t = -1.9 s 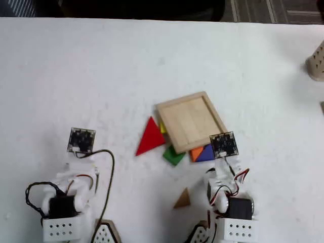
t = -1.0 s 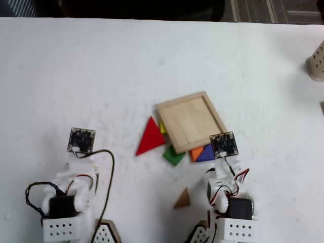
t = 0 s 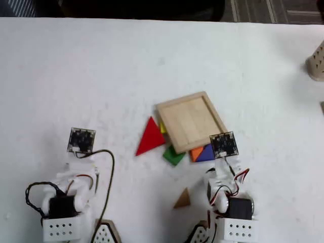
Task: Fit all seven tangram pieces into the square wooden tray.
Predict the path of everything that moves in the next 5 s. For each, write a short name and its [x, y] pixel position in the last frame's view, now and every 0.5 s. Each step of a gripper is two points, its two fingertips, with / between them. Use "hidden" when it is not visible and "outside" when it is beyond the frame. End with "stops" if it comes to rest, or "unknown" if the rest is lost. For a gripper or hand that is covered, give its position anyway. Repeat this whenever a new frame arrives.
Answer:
square wooden tray: [192, 121] [192, 121] [192, 121] [192, 121] [192, 121] [191, 122] [190, 123] [188, 124] [166, 130] [138, 138] [122, 143]
left gripper: [83, 165]/[76, 165] [82, 161]/[74, 161] [89, 155]/[75, 159] [98, 156]/[75, 159] [96, 152]/[73, 147] [93, 149]/[71, 141] [93, 147]/[70, 141] [93, 146]/[68, 141] [90, 145]/[65, 141] [87, 145]/[63, 141] [88, 144]/[64, 140]
right gripper: [219, 170]/[225, 169] [220, 164]/[226, 163] [220, 165]/[226, 164] [225, 161]/[232, 158] [223, 134]/[237, 129] [219, 121]/[234, 116] [215, 120]/[227, 117] [211, 120]/[219, 117] [188, 125]/[195, 123] [160, 132]/[167, 129] [147, 132]/[155, 129]

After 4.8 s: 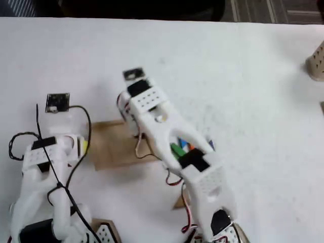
square wooden tray: [121, 143] [122, 144] [122, 145] [123, 146] [123, 146] [123, 146] [123, 146] [115, 144] [104, 141] [98, 141] [98, 141]
left gripper: [85, 145]/[61, 142] [91, 142]/[68, 138] [97, 139]/[74, 135] [103, 138]/[81, 134] [104, 144]/[83, 140] [95, 143]/[73, 140] [102, 142]/[80, 139] [97, 143]/[81, 142] [84, 142]/[74, 143] [76, 142]/[67, 143] [76, 142]/[67, 143]
right gripper: [143, 136]/[150, 133] [153, 127]/[164, 124] [163, 119]/[178, 115] [171, 112]/[189, 108] [172, 112]/[190, 108] [172, 112]/[190, 108] [172, 112]/[190, 108] [172, 112]/[190, 108] [177, 115]/[196, 112] [188, 144]/[203, 137] [186, 190]/[197, 175]

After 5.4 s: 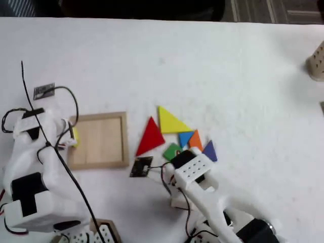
small brown triangle: [179, 197] [165, 186] hidden hidden hidden hidden [195, 156] stops
purple triangle: [207, 154] [207, 154] [207, 154] [207, 154] [207, 154] hidden [211, 159] [211, 160] [212, 161] [214, 162] [216, 163]
orange parallelogram: [196, 146] [196, 146] [196, 146] [196, 146] [198, 144] [200, 140] [201, 140] stops
left gripper: [76, 142]/[67, 143] [76, 142]/[67, 143] [76, 142]/[67, 143] [76, 142]/[67, 143] [76, 142]/[67, 143] [76, 141]/[65, 143] [77, 139]/[61, 141] [78, 139]/[60, 140] stops
right gripper: [175, 204]/[185, 188] [175, 182]/[185, 170] [169, 190]/[176, 177] [166, 188]/[173, 175] [176, 170]/[185, 160] [193, 158]/[206, 151] [199, 156]/[215, 150] [201, 158]/[216, 154] [202, 160]/[217, 158] [204, 161]/[219, 159] [206, 162]/[221, 160]

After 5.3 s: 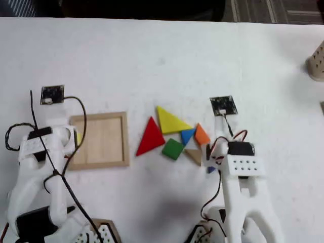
purple triangle: [217, 164] [217, 164] [217, 164] [217, 164] [217, 162] [217, 159] [219, 158] [221, 156] [221, 155] [220, 155] [218, 154]
right gripper: [208, 162]/[223, 160] [206, 164]/[221, 163] [206, 163]/[221, 162] [206, 163]/[221, 162] [206, 162]/[221, 161] [205, 162]/[219, 160] [206, 161]/[220, 159] [209, 157]/[223, 155] [207, 152]/[221, 149] [206, 149]/[220, 144] [206, 145]/[220, 141]

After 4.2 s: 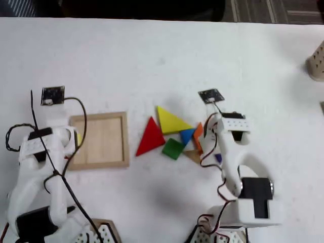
right gripper: [206, 151]/[219, 146] [206, 147]/[220, 143] [206, 146]/[220, 141] [206, 152]/[220, 147] [205, 157]/[220, 153] [205, 158]/[220, 154] [206, 157]/[221, 153] [206, 154]/[220, 150] [206, 151]/[220, 147] stops

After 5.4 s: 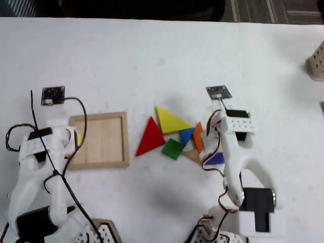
purple triangle: [215, 158] [212, 159] [211, 159] hidden hidden hidden [212, 152] hidden hidden hidden [213, 150]
orange parallelogram: [199, 138] [199, 138] [199, 138] [200, 137] [200, 137] [201, 134] [202, 127] [202, 124] stops
right gripper: [207, 148]/[221, 144] [204, 146]/[220, 142] [216, 165]/[218, 147] [214, 167]/[216, 150] [213, 169]/[215, 153] [212, 167]/[214, 152] [210, 160]/[218, 147] [210, 165]/[215, 150] [209, 166]/[214, 150] [208, 165]/[212, 150] [209, 161]/[213, 146]

